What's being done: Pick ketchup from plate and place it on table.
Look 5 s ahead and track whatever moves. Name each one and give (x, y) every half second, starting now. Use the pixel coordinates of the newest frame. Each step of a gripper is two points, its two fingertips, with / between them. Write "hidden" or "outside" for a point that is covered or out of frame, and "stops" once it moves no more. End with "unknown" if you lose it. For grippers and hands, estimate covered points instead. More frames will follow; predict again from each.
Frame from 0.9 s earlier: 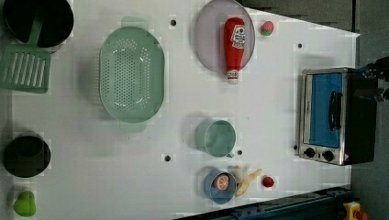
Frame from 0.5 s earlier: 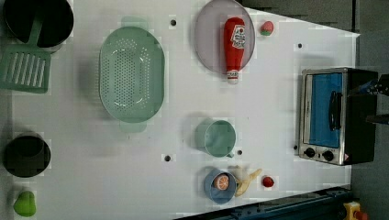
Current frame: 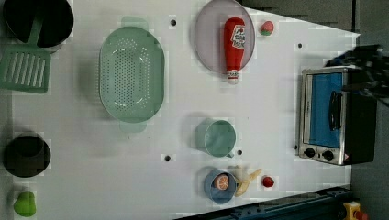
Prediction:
red plush ketchup bottle: (234, 47) (234, 47) (234, 47) (234, 47) (234, 47) (234, 47) (239, 47) (260, 52) (296, 61) (318, 80) (284, 111)
black two-finger gripper: (325, 65)/(342, 89) (278, 67)/(298, 82) (258, 61)/(281, 70) (245, 56)/(267, 63) (231, 50)/(253, 56) (223, 47)/(242, 51) (227, 48)/(243, 50) (247, 52)/(263, 54) (281, 59)/(297, 61) (301, 76)/(317, 79) (270, 109)/(286, 111)

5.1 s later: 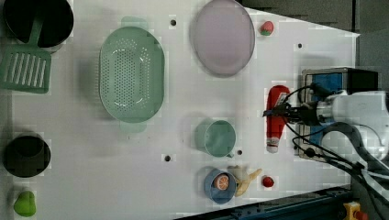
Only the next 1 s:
red plush ketchup bottle: (277, 116) (255, 125) (256, 125)
black two-finger gripper: (263, 114)/(279, 116) (252, 114)/(268, 121) (289, 98)/(308, 113)

